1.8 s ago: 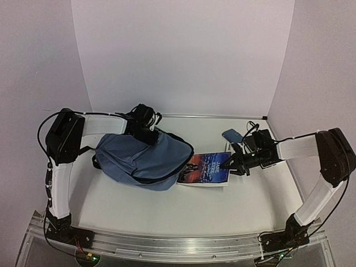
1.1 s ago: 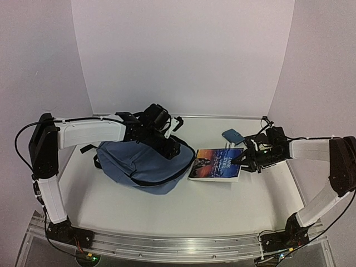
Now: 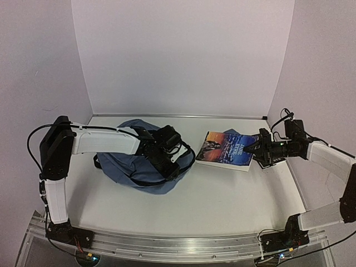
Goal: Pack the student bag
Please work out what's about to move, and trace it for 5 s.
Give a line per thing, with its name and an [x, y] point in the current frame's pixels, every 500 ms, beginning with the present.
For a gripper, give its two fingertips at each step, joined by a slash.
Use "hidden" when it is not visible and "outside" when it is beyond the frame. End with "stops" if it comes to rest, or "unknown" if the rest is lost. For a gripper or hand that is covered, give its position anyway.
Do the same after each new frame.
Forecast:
Jane Eyre book: [227, 151] [226, 151] [225, 152] [213, 153] [192, 154] [179, 153] [165, 152] [153, 151] [153, 152] [154, 152] hidden
robot's left gripper: [172, 173]/[176, 177] [169, 167]/[173, 170] [165, 160]/[165, 160] [157, 128]/[158, 128] [158, 129]/[159, 129] [159, 127]/[159, 127] [161, 129]/[161, 130] [165, 131]/[165, 132] stops
robot's right gripper: [245, 150]/[246, 154] [245, 150]/[246, 154] [244, 151]/[245, 155] [233, 151]/[234, 156] [211, 149]/[212, 154] [197, 142]/[197, 147] [179, 151]/[180, 155] [166, 148]/[167, 153] [166, 147]/[172, 158] [175, 145]/[181, 155] [166, 148]/[169, 152]

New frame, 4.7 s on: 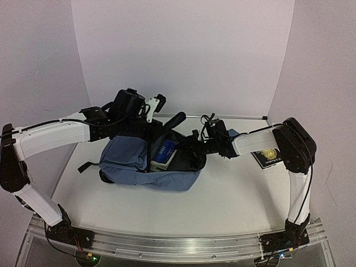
black Moon and Sixpence book: [264, 151] [264, 151] [264, 151] [264, 151] [264, 151] [264, 151] [264, 151] [263, 151] [257, 157] [249, 170] [242, 178]
white stapler: [229, 151] [229, 151] [229, 151] [229, 151] [229, 151] [229, 151] [229, 151] [228, 151] [224, 151] [221, 152] [219, 151]
robot's left gripper: [165, 132]/[165, 132] [166, 134]/[166, 134] [163, 145]/[173, 150] [161, 147]/[179, 155] [162, 148]/[180, 157] [159, 152]/[177, 160] [159, 151]/[177, 159] [159, 151]/[177, 159] [161, 152]/[179, 162] [190, 164]/[203, 172] [213, 174]/[224, 174]
robot's right gripper: [175, 148]/[180, 156] [163, 146]/[165, 150] [200, 133]/[206, 140] [242, 144]/[256, 144] [255, 151]/[270, 147] [258, 142]/[273, 141] [257, 143]/[271, 142] [258, 142]/[272, 142] [257, 149]/[264, 148] [252, 163]/[258, 161] [249, 170]/[255, 171]

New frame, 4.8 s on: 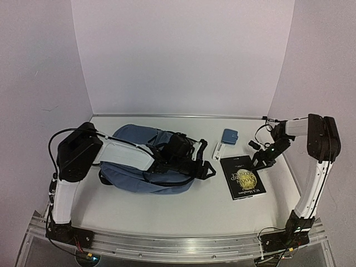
black Moon and Sixpence book: [243, 177] [240, 179] [240, 180] [241, 180] [240, 182] [241, 180] [241, 175] [246, 159] [234, 169] [229, 180] [224, 185]
robot's left gripper: [203, 171]/[215, 174] [219, 176]/[230, 175] [223, 178]/[230, 177] [227, 176]/[228, 176] [225, 178]/[225, 178] [227, 177]/[227, 177] [216, 177]/[225, 177] [201, 155]/[214, 169] [193, 145]/[202, 165] [197, 150]/[203, 168] [206, 163]/[208, 172]
robot's right gripper: [250, 169]/[256, 170] [248, 171]/[254, 173] [248, 172]/[254, 174] [248, 171]/[255, 174] [249, 170]/[256, 176] [251, 172]/[252, 176] [252, 167]/[252, 168] [257, 151]/[257, 151] [245, 163]/[245, 161] [239, 175]/[238, 172] [237, 174]/[236, 171]

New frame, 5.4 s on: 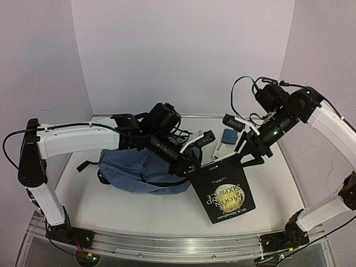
black Moon and Sixpence book: [221, 188] [215, 182] [209, 151] [202, 119] [202, 108] [205, 109] [205, 114] [209, 121] [227, 131] [239, 144] [241, 151]
robot's left gripper: [205, 174]/[205, 177] [193, 169]/[194, 171] [171, 123]/[172, 123] [170, 116]/[171, 115] [179, 119]/[178, 117] [179, 118]/[178, 116] [177, 121]/[177, 120] [176, 126]/[177, 120] [164, 128]/[179, 125] [183, 164]/[198, 176] [183, 165]/[193, 175]
robot's right gripper: [234, 166]/[234, 157] [237, 121]/[244, 119] [237, 119]/[245, 125] [231, 117]/[232, 127] [227, 115]/[227, 121] [226, 109]/[226, 115] [226, 106]/[225, 111] [226, 112]/[226, 114] [245, 125]/[246, 128] [255, 141]/[256, 144] [256, 145]/[256, 148]

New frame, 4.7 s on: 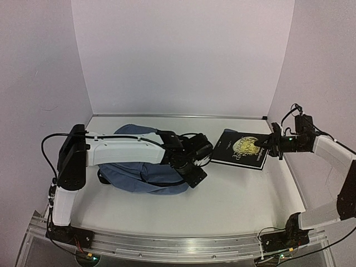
black Moon and Sixpence book: [241, 150] [241, 151] [241, 152] [241, 152] [241, 152] [241, 152] [241, 152] [235, 151] [208, 150] [188, 145] [171, 149]
robot's left gripper: [184, 166]/[198, 180] [183, 166]/[190, 173] [181, 165]/[191, 176] [185, 166]/[197, 183] [178, 168]/[186, 179] [176, 161]/[183, 170] [177, 162]/[187, 175] [179, 159]/[179, 159] [175, 141]/[175, 141] [175, 139]/[175, 139] [172, 140]/[172, 140]
robot's right gripper: [255, 144]/[256, 146] [256, 145]/[256, 148] [256, 145]/[257, 148] [256, 145]/[256, 148] [256, 145]/[256, 148] [256, 145]/[256, 148] [256, 145]/[256, 148] [252, 146]/[253, 148] [224, 143]/[224, 146] [200, 139]/[200, 141] [180, 143]/[181, 146]

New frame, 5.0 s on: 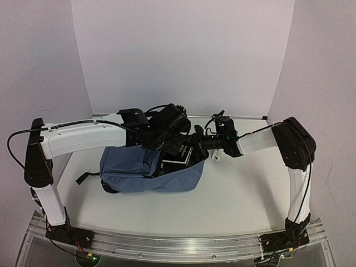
black Moon and Sixpence book: [170, 149] [176, 151] [176, 146] [159, 151] [162, 153] [156, 154] [149, 154] [149, 154] hidden hidden hidden
robot's left gripper: [172, 140]/[172, 140] [170, 140]/[171, 140] [170, 140]/[170, 140] [171, 140]/[171, 140] [170, 140]/[170, 140] [170, 141]/[170, 141] [171, 141]/[171, 141] [169, 142]/[171, 143] [166, 151]/[178, 156] [126, 169]/[149, 165] [116, 182]/[131, 174]
robot's right gripper: [180, 143]/[181, 146] [181, 140]/[186, 152] [188, 145]/[189, 147] [167, 146]/[169, 151] [179, 146]/[186, 156] [178, 146]/[180, 149] [164, 145]/[165, 147] [166, 143]/[169, 152] [202, 125]/[209, 133] [192, 134]/[204, 139] [192, 148]/[194, 149]

